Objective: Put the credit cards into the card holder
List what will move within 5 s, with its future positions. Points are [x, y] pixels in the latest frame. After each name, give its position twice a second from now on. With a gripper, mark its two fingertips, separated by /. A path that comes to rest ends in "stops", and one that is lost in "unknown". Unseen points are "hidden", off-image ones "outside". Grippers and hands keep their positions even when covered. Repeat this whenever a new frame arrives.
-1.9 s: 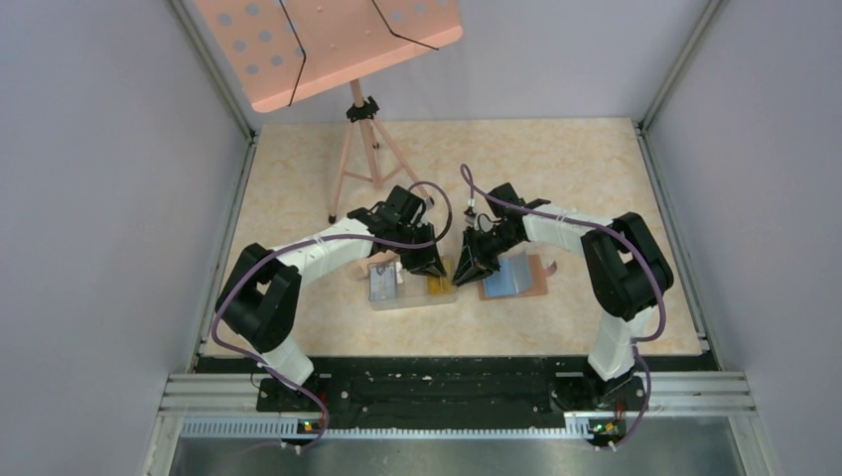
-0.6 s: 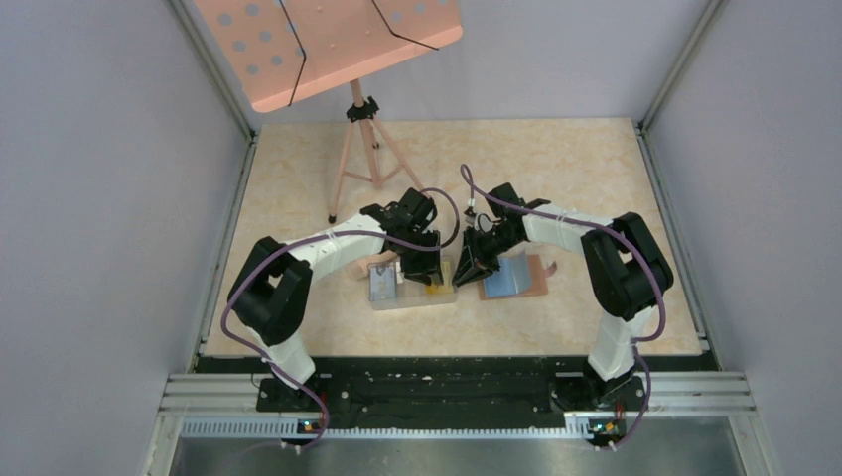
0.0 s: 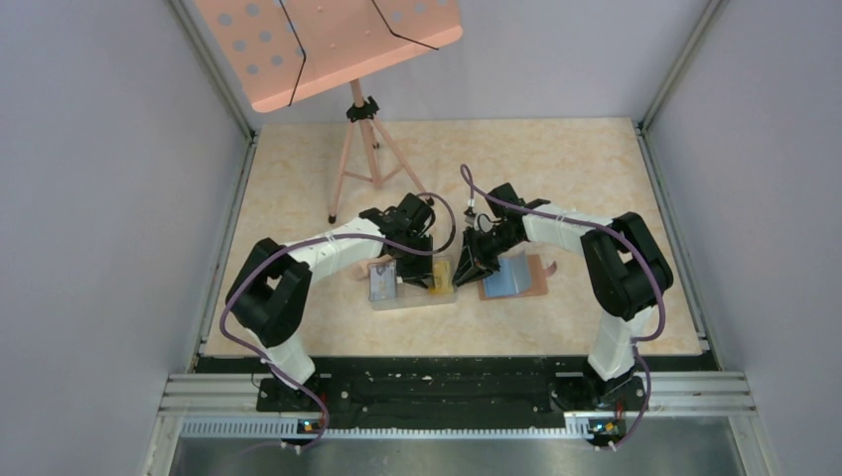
gold credit card: [441, 276] [441, 276] [441, 276] [441, 276] [441, 276] [441, 276] [441, 276] [441, 276] [442, 272] [454, 241] [459, 230]
robot's left gripper: [428, 286]/[433, 286] [431, 285]/[433, 285] [431, 283]/[435, 284] [430, 285]/[434, 286] [431, 286]/[431, 286] [434, 281]/[434, 281] [433, 283]/[436, 283] [448, 275]/[452, 274] [447, 277]/[447, 277] [449, 247]/[449, 247] [455, 238]/[455, 238]
robot's right gripper: [453, 283]/[456, 285] [453, 283]/[456, 285] [453, 283]/[456, 285] [453, 283]/[456, 285] [453, 283]/[456, 285] [453, 283]/[456, 285] [453, 283]/[456, 285] [453, 284]/[456, 285] [453, 283]/[456, 285] [459, 240]/[470, 246] [463, 238]/[464, 242]

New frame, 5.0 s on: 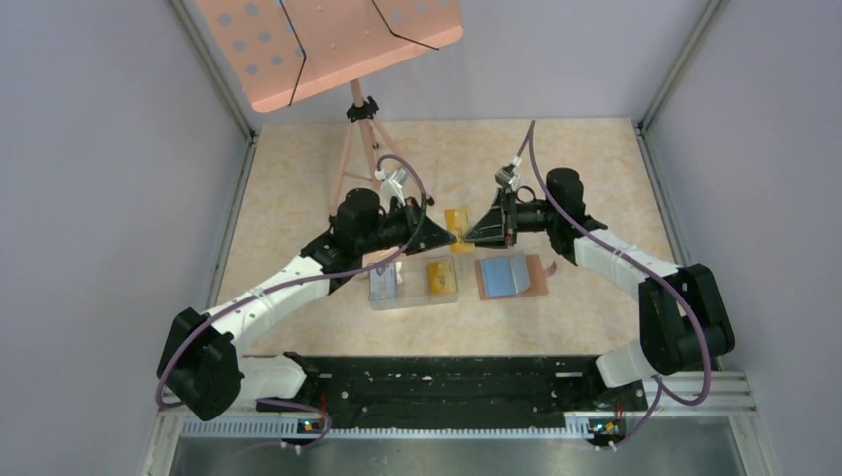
gold credit card: [459, 230] [463, 229] [479, 243] [506, 268] [518, 272] [521, 271] [522, 273] [520, 274] [516, 274] stops
gold credit card: [441, 277] [441, 277] [441, 277] [441, 277] [441, 277] [441, 277] [441, 277] [436, 278] [428, 278] [419, 279] [417, 279]
clear plastic tray: [413, 283] [413, 283] [413, 283] [413, 283] [413, 283] [413, 283] [413, 283] [409, 283] [401, 285] [393, 286] [391, 287]
silver credit card: [383, 281] [383, 281] [383, 281] [383, 281] [383, 281] [383, 281] [383, 281] [378, 283] [371, 285] [363, 287] [360, 288]
brown card holder with blue sleeves: [512, 276] [512, 276] [512, 276] [512, 276] [512, 276] [512, 276] [512, 276] [508, 277] [502, 278] stops
robot's left gripper: [455, 237]/[455, 237] [456, 236]/[458, 236] [455, 251]/[467, 245] [470, 267]/[483, 263] [462, 271]/[476, 268] [464, 272]/[477, 269] [473, 273]/[483, 271] [477, 276]/[483, 275] [465, 277]/[477, 277] [453, 276]/[468, 276] [460, 283]/[474, 283]
robot's right gripper: [462, 238]/[464, 241] [462, 232]/[462, 232] [487, 235]/[488, 235] [507, 272]/[507, 272] [519, 279]/[519, 279] [520, 267]/[520, 267] [523, 267]/[523, 267] [518, 277]/[518, 277] stops

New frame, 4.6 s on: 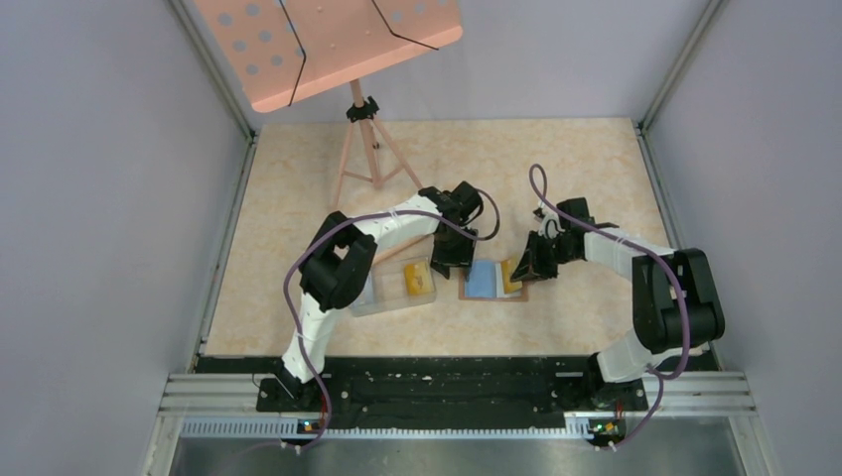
gold credit card: [512, 275] [510, 273] [508, 271] [508, 275] [504, 277] [504, 279] [499, 279] [494, 280] [495, 280] [493, 281] [488, 282]
robot's left gripper: [448, 276]/[465, 277] [464, 284]/[476, 284] stops
robot's right gripper: [512, 279]/[512, 279] [511, 277]/[511, 277] [509, 274]/[509, 274] [509, 280]/[509, 280] [505, 284]/[505, 284] [504, 284]/[504, 284] [500, 286]/[500, 286] [490, 285]/[497, 287] [489, 287]/[509, 288] [491, 288]/[504, 289] [493, 294]/[497, 294]

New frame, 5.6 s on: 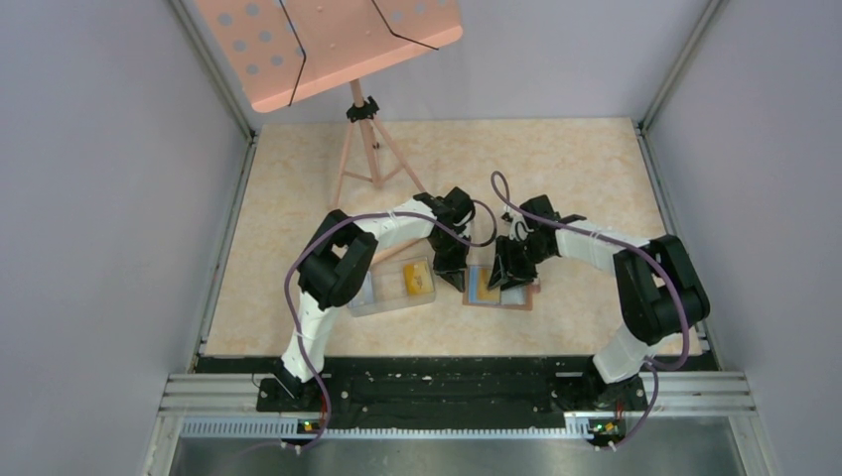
robot's left gripper: [462, 289]/[462, 289] [458, 287]/[461, 287] [471, 272]/[481, 272] [472, 281]/[482, 280] [468, 284]/[478, 282] [470, 284]/[478, 283] [463, 283]/[473, 282] [467, 284]/[473, 283] [466, 280]/[477, 279] [462, 286]/[473, 284] [463, 287]/[477, 285]

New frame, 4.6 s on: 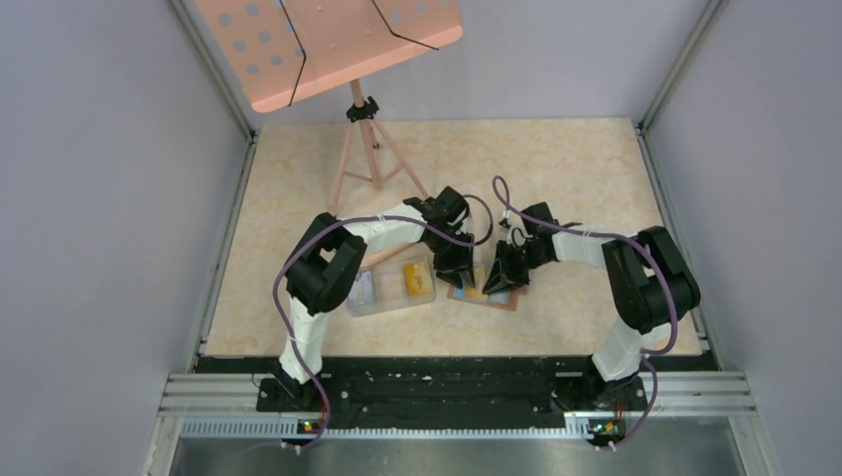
gold credit card: [475, 280] [475, 281] [472, 285] [472, 284] [471, 284] [471, 283] [472, 279] [469, 279] [481, 281] [494, 284] [495, 284]
robot's left gripper: [462, 286]/[473, 285] [465, 287]/[476, 285] [477, 277]/[484, 276] [456, 278]/[469, 276] [456, 279]/[467, 277] [460, 283]/[470, 282] [468, 280]/[468, 280] [462, 278]/[469, 277] [487, 285]/[497, 283] [474, 269]/[486, 268] [407, 269]/[418, 264]
robot's right gripper: [484, 292]/[485, 292] [483, 292]/[485, 292] [479, 290]/[482, 291] [480, 285]/[485, 287] [481, 291]/[481, 291] [481, 293]/[481, 293] [481, 290]/[483, 290] [496, 261]/[503, 263] [508, 261]/[516, 263] [499, 264]/[509, 266] [453, 264]/[465, 266]

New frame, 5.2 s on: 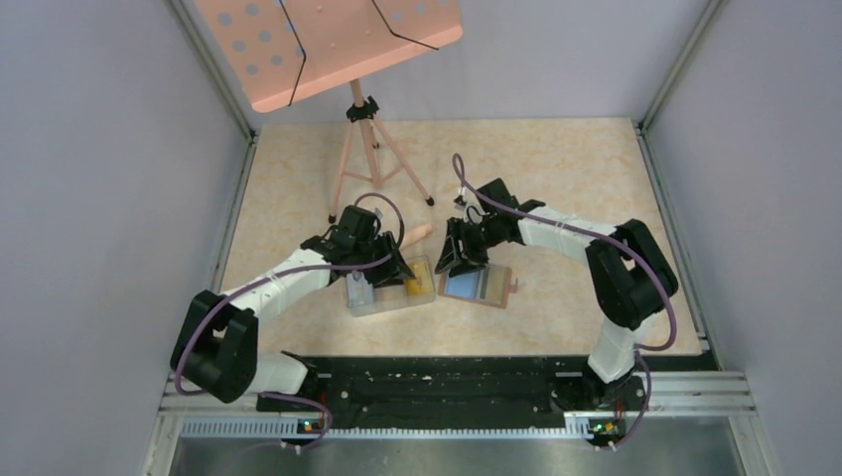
robot's left gripper: [403, 281]/[413, 276] [406, 289]/[412, 286] [409, 285]/[409, 285] [410, 286]/[414, 285] [410, 285]/[413, 285] [411, 286]/[414, 286] [412, 286]/[414, 286] [414, 286]/[414, 286] [416, 283]/[418, 283] [429, 277]/[431, 277] [427, 278]/[427, 278]

